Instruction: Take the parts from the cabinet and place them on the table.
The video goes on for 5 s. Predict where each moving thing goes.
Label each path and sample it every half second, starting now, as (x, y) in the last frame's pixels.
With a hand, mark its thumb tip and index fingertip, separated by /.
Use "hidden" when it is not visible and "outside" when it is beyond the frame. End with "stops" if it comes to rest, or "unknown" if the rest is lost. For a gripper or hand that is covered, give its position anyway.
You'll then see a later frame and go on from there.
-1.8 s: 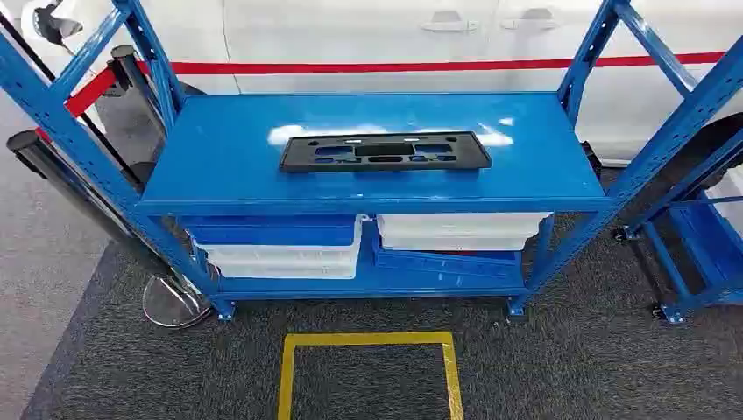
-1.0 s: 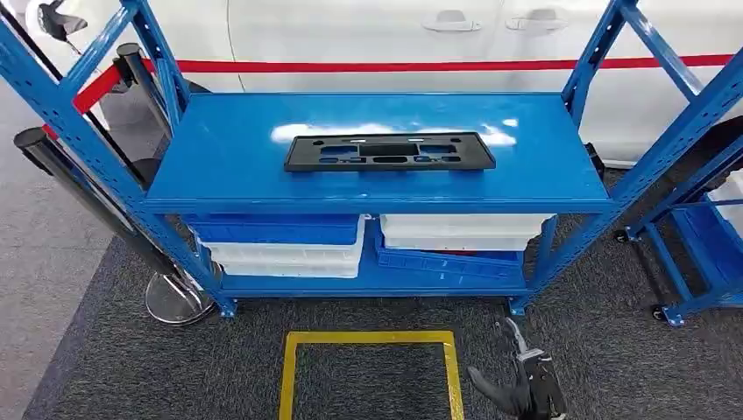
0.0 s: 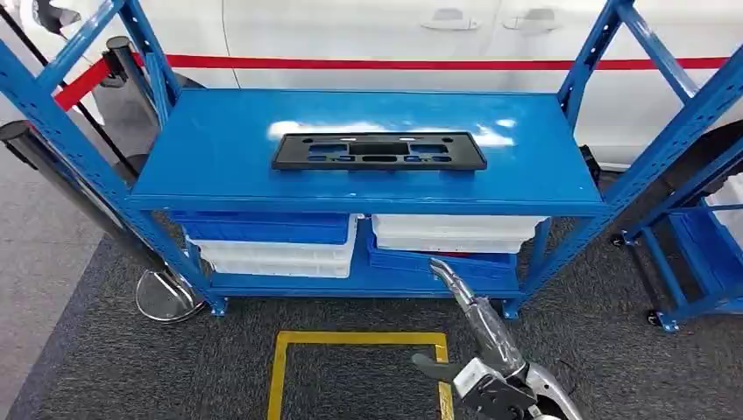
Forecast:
black license plate holder: (380, 151) (374, 151) (386, 151) (394, 156) (390, 164) (386, 173) (402, 195) (395, 226) (408, 254) (403, 253) (392, 244)
right robot hand: (413, 359)/(432, 261) (387, 349)/(381, 266) (379, 336)/(357, 271) (375, 323)/(348, 268) (372, 313)/(351, 253) (370, 303)/(355, 238) (371, 301)/(358, 236) (369, 304)/(354, 238) (370, 304)/(352, 239) (379, 293)/(362, 237) (390, 279)/(375, 235)

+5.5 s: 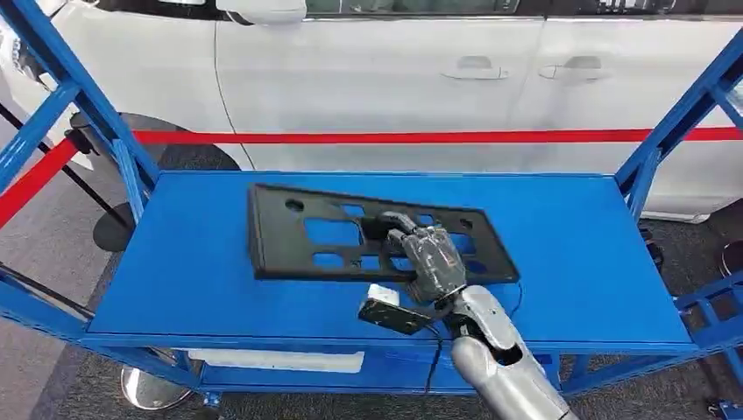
black license plate holder: (381, 236) (523, 208) (583, 204) (586, 215) (569, 268) (568, 272) (568, 274) (571, 275) (573, 295) (574, 315) (575, 330)
right robot hand: (401, 265)/(388, 233) (461, 261)/(480, 228) (491, 267)/(524, 233) (502, 280)/(536, 244) (483, 322)/(518, 283) (480, 329)/(515, 289) (479, 331)/(514, 291) (484, 331)/(519, 291) (489, 349)/(523, 310) (495, 367)/(527, 329) (500, 382)/(531, 343)

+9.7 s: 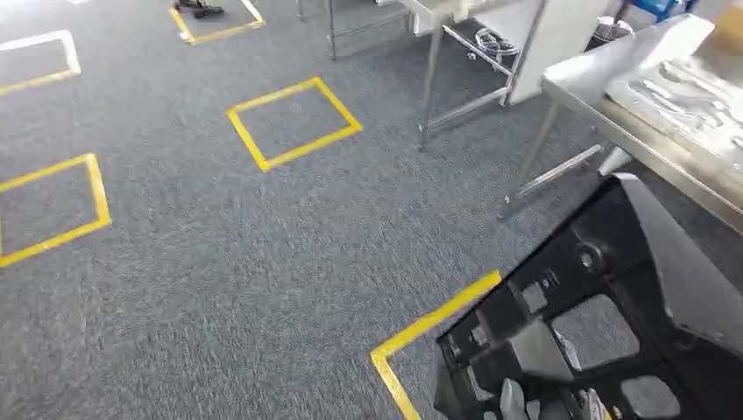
black license plate holder: (583, 325) (578, 327) (584, 325) (583, 321) (582, 317) (580, 313) (571, 271) (561, 229) (482, 218) (437, 236) (433, 233)
right robot hand: (511, 381)/(542, 342) (507, 383)/(539, 345) (511, 381)/(542, 342) (511, 378)/(543, 340) (512, 375)/(544, 338) (512, 372)/(546, 336) (527, 317)/(548, 286) (543, 261)/(550, 236) (474, 242)/(463, 215) (431, 259)/(417, 235) (428, 254)/(413, 230)

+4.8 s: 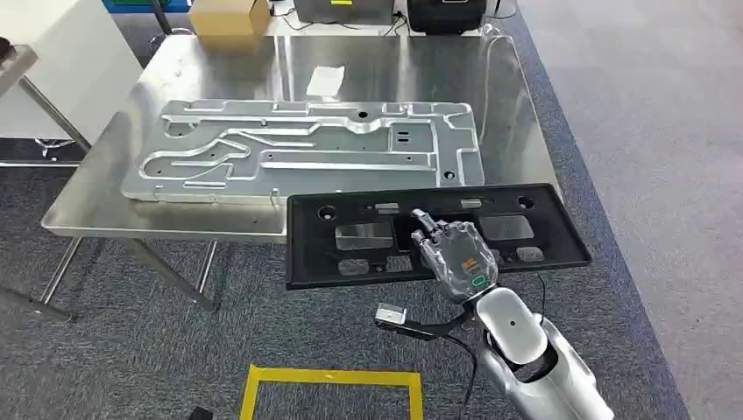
black license plate holder: (434, 236) (431, 228) (430, 224) (432, 228) (434, 229) (433, 220) (424, 208) (402, 203) (391, 210) (392, 219) (391, 220)
right robot hand: (428, 258)/(414, 233) (427, 249)/(412, 224) (426, 244)/(410, 219) (428, 247)/(412, 222) (430, 248)/(413, 223) (428, 236)/(413, 213) (419, 224)/(404, 201) (399, 218)/(384, 194) (392, 222)/(374, 194) (381, 224)/(360, 188) (387, 226)/(361, 171)

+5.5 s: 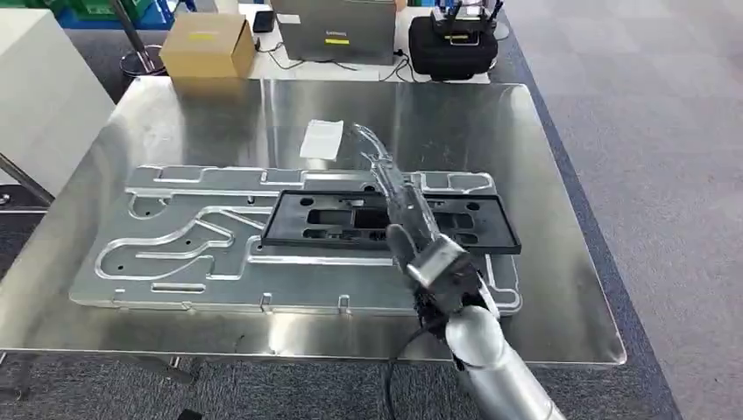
black license plate holder: (390, 222) (395, 194) (399, 166) (401, 138) (398, 110) (424, 90) (476, 79) (541, 88) (606, 97) (665, 107) (694, 114)
right robot hand: (394, 229)/(362, 153) (453, 295)/(436, 236) (512, 362)/(509, 320) (560, 415)/(568, 386) outside outside outside outside outside outside outside

